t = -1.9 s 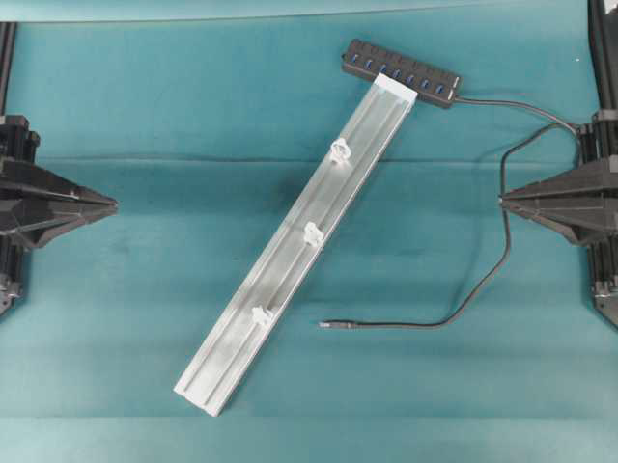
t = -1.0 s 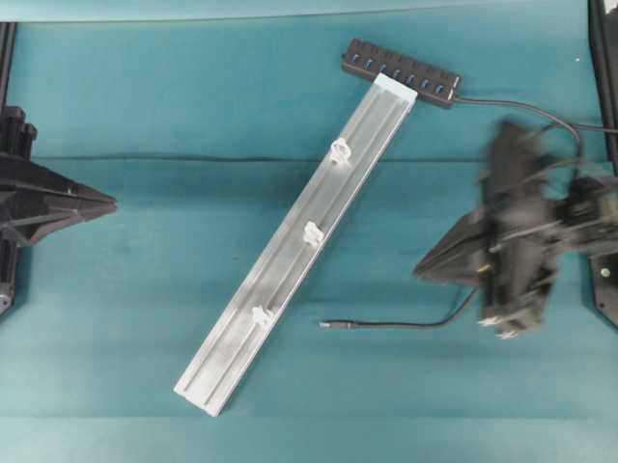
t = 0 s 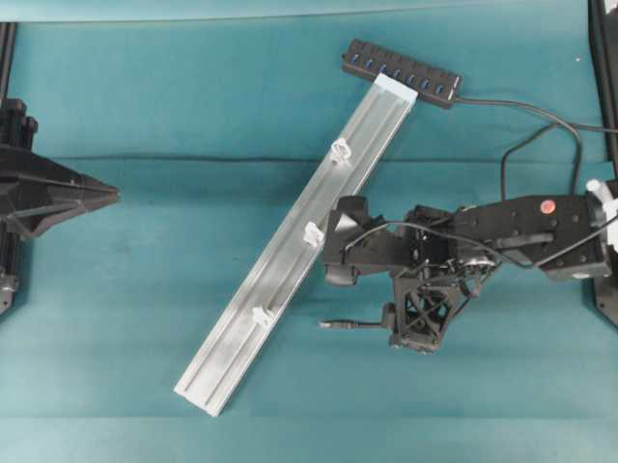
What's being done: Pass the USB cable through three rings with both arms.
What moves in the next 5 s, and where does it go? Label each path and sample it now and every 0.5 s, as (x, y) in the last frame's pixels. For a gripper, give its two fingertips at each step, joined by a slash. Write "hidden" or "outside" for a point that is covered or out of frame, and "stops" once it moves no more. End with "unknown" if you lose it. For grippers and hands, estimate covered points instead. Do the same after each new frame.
black USB cable: (503, 198) (503, 198) (503, 198) (503, 198) (504, 198) (517, 180) (502, 126) (514, 84) (519, 69) (517, 71) (512, 73)
robot's left gripper: (108, 192)/(108, 192) (107, 192)/(107, 192) (98, 190)/(98, 190) (99, 187)/(99, 187) (98, 185)/(98, 185) (99, 185)/(99, 185) (99, 186)/(99, 186) (99, 186)/(99, 186) (90, 181)/(90, 181) (86, 180)/(86, 180) (90, 184)/(90, 184)
robot's right gripper: (388, 329)/(396, 272) (382, 342)/(381, 286) (375, 348)/(374, 294) (376, 340)/(376, 308) (379, 329)/(378, 320) (399, 312)/(397, 303) (409, 199)/(406, 189) (417, 103)/(413, 93) (430, 51)/(425, 43) (418, 65)/(413, 57) (401, 96)/(396, 89)

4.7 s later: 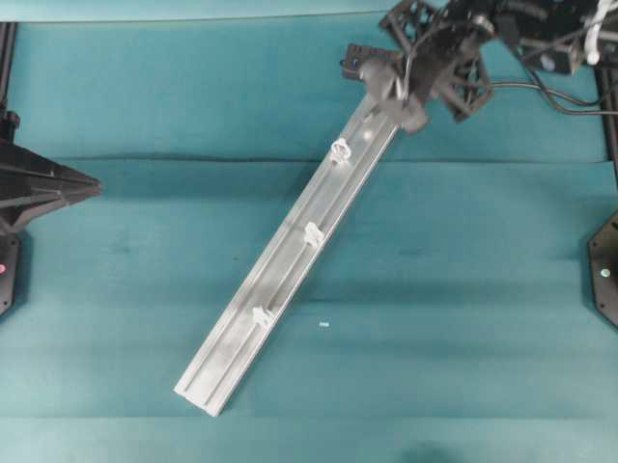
black USB cable: (517, 71) (508, 74) (499, 77) (496, 77) (493, 77) (491, 78) stops
robot's left gripper: (89, 183)/(89, 183) (90, 184)/(90, 184) (91, 183)/(91, 183) (110, 176)/(110, 176) (199, 124)/(210, 184) (294, 130)/(317, 181) (305, 128)/(332, 172) (316, 137)/(343, 179) (335, 144)/(348, 165) (340, 162)/(343, 168) (340, 162)/(343, 167)
robot's right gripper: (412, 84)/(406, 77) (396, 101)/(390, 94) (382, 118)/(376, 112) (371, 130)/(365, 122) (370, 130)/(365, 123) (367, 131)/(361, 123) (364, 132)/(358, 125) (358, 137)/(352, 130) stops

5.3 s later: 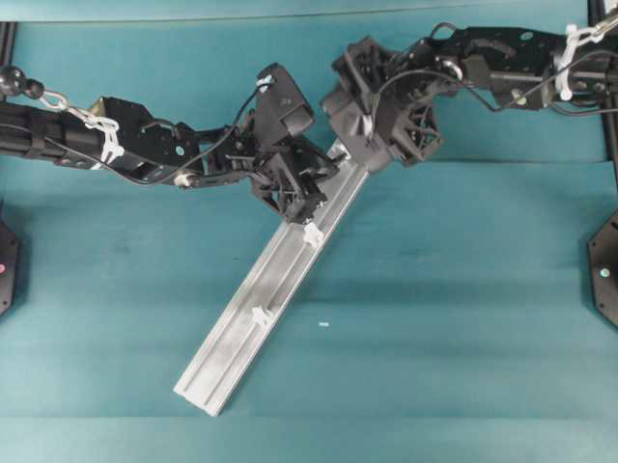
robot's left gripper: (341, 165)/(344, 170) (325, 172)/(329, 177) (323, 172)/(326, 177) (316, 176)/(320, 181) (317, 181)/(320, 185) (317, 181)/(320, 185) (317, 181)/(320, 186) (316, 182)/(319, 186) (283, 168)/(307, 207) (240, 166)/(264, 205) (217, 166)/(238, 206)
robot's right gripper: (365, 148)/(336, 108) (367, 146)/(340, 98) (374, 154)/(346, 103) (361, 171)/(333, 119) (352, 190)/(322, 142) (339, 187)/(314, 149) (332, 167)/(326, 160) (333, 168)/(327, 161) (334, 162)/(328, 155) (339, 164)/(332, 157) (344, 173)/(337, 166)

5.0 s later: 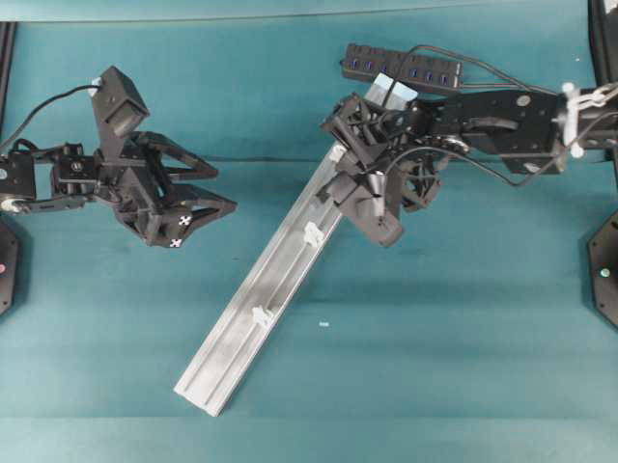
black USB cable: (481, 73) (481, 75) (481, 77) (479, 81) (476, 84) (474, 87) stops
robot's left gripper: (217, 166)/(238, 206) (216, 167)/(238, 206) (216, 167)/(238, 205) (216, 167)/(238, 205) (227, 181)/(246, 221) (250, 218)/(268, 258) (273, 222)/(294, 259) (298, 225)/(319, 260) (303, 227)/(317, 248) (307, 240)/(311, 246) (305, 240)/(308, 246)
robot's right gripper: (344, 173)/(337, 166) (347, 182)/(340, 175) (345, 190)/(338, 184) (340, 200)/(333, 194) (330, 212)/(323, 206) (323, 220)/(316, 214) (323, 221)/(316, 215) (323, 221)/(316, 215) (323, 221)/(316, 215) (323, 223)/(315, 216) (340, 236)/(306, 202)

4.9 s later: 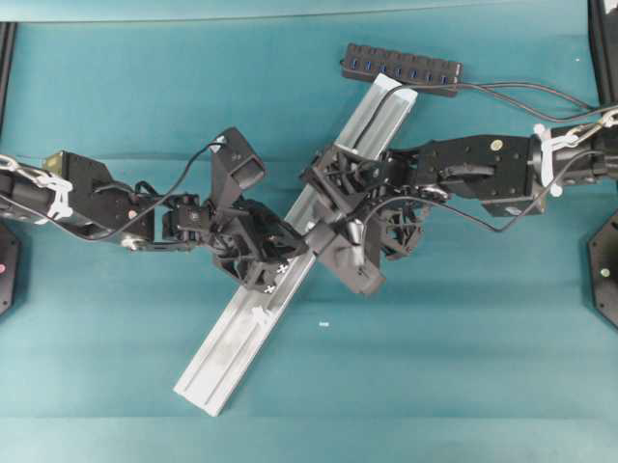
black USB cable: (473, 90) (468, 104) (462, 114) (460, 118) (460, 118) (459, 118) (459, 118) (457, 120) (454, 125) (451, 129) (449, 131)
robot's left gripper: (307, 240)/(310, 245) (294, 248)/(297, 253) (287, 262)/(289, 266) (285, 266)/(288, 271) (285, 266)/(288, 271) (281, 266)/(284, 270) (280, 255)/(290, 269) (256, 238)/(279, 274) (197, 231)/(216, 270) (173, 229)/(190, 268) (173, 229)/(190, 268)
robot's right gripper: (336, 233)/(308, 207) (331, 232)/(298, 188) (329, 257)/(293, 215) (318, 260)/(284, 218) (308, 263)/(283, 235) (298, 249)/(291, 243) (298, 249)/(291, 242) (300, 250)/(293, 243) (299, 258)/(291, 252) (296, 269)/(288, 264) (290, 269)/(282, 264)

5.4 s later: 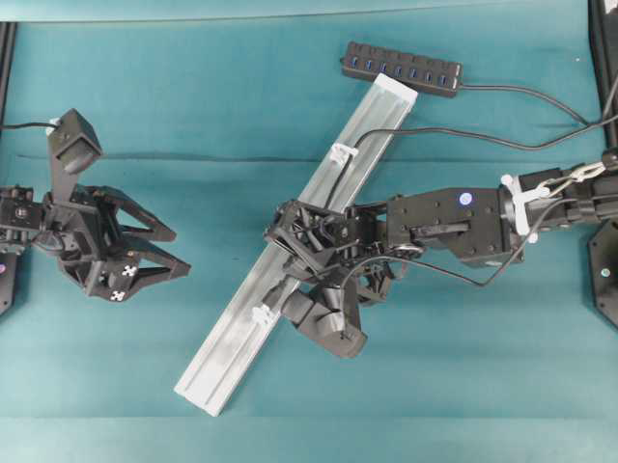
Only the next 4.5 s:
black USB cable: (448, 131) (445, 136) (442, 140) (439, 145) stops
robot's left gripper: (173, 229)/(190, 268) (173, 229)/(190, 268) (173, 238)/(189, 277) (200, 288)/(216, 330) (222, 303)/(238, 344) (245, 322)/(264, 361) (249, 330)/(261, 353) (251, 317)/(267, 345) (258, 329)/(260, 334) (257, 328)/(260, 333)
robot's right gripper: (292, 272)/(284, 267) (289, 274)/(281, 269) (280, 289)/(273, 284) (272, 296)/(265, 291) (272, 303)/(264, 298) stops

